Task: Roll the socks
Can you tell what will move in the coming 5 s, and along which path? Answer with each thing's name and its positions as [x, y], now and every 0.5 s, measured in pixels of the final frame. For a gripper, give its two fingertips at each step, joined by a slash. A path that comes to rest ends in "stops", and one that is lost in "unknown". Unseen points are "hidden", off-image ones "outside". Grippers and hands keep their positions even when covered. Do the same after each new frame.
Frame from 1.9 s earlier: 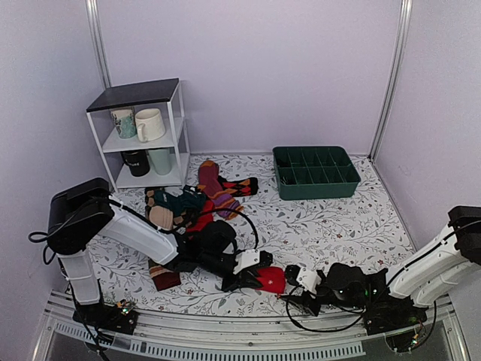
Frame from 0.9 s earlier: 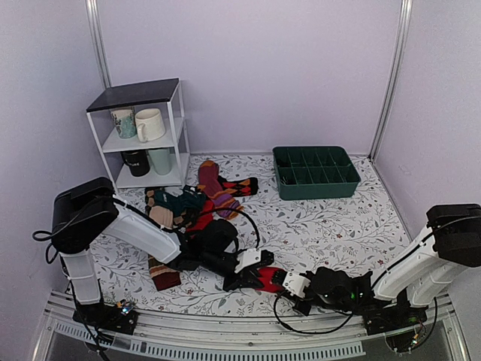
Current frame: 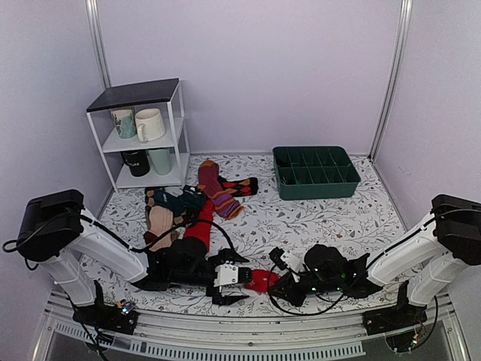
red snowflake sock: [262, 281] [261, 282] [261, 282] [261, 282] [261, 282] [265, 281] [273, 281] [274, 280] [274, 280] [274, 279] [268, 281]
robot's left gripper: [248, 262]/[247, 297] [254, 261]/[253, 294] [255, 274]/[252, 298] [254, 274]/[254, 290] [253, 274]/[253, 291] [256, 280]/[256, 281] [264, 281]/[264, 282] [266, 281]/[266, 282] [266, 281]/[266, 282] [265, 280]/[265, 282] [237, 269]/[239, 282]
robot's right gripper: [269, 292]/[271, 289] [269, 292]/[271, 290] [269, 292]/[271, 290] [269, 292]/[271, 290] [269, 292]/[271, 290] [269, 291]/[271, 289] [286, 272]/[294, 260] [281, 291]/[289, 275] [280, 290]/[288, 275] [281, 284]/[283, 280] [278, 284]/[280, 282]

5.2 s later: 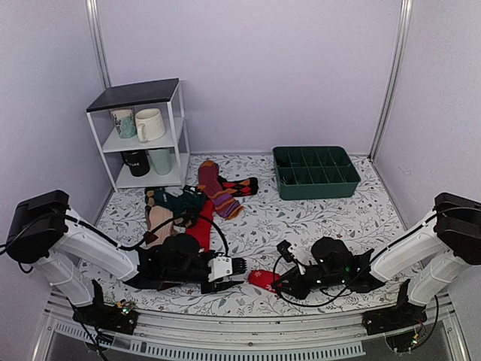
red snowflake sock: [265, 281] [266, 283] [266, 283] [268, 283] [268, 282] [269, 282] [269, 282] [269, 282] [286, 238] [308, 181] [308, 163]
robot's left gripper: [241, 265]/[242, 282] [253, 269]/[252, 287] [258, 273]/[257, 288] [261, 275]/[261, 285] [264, 275]/[264, 285] [266, 275]/[266, 285] [266, 275]/[266, 285] [265, 275]/[265, 285] [228, 226]/[239, 255] [210, 203]/[231, 231] [214, 194]/[236, 219]
robot's right gripper: [274, 287]/[276, 285] [273, 287]/[275, 286] [271, 287]/[273, 286] [271, 287]/[275, 285] [275, 285]/[291, 277] [273, 285]/[289, 277] [270, 285]/[281, 280] [270, 283]/[272, 282] [284, 272]/[286, 272] [314, 178]/[317, 179] [310, 167]/[313, 167]

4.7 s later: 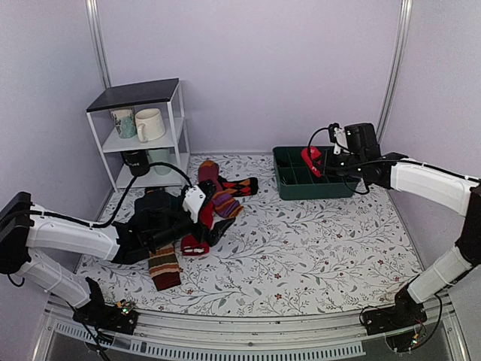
red snowflake sock: [312, 161] [304, 165] [300, 171] [300, 174] [300, 174] hidden hidden [304, 179] stops
robot's left gripper: [211, 193]/[234, 219] [217, 198]/[237, 225] [218, 209]/[235, 237] [214, 208]/[232, 237] [214, 208]/[231, 237] [212, 205]/[230, 235] [210, 206]/[228, 236] stops
robot's right gripper: [315, 162]/[318, 162] [307, 165]/[310, 166] [302, 171]/[305, 172] [305, 176]/[308, 176] [302, 174]/[305, 175] [302, 177]/[305, 178] [298, 176]/[306, 178] [297, 174]/[307, 177] [301, 174]/[312, 177] [302, 172]/[314, 175] [305, 156]/[320, 160]

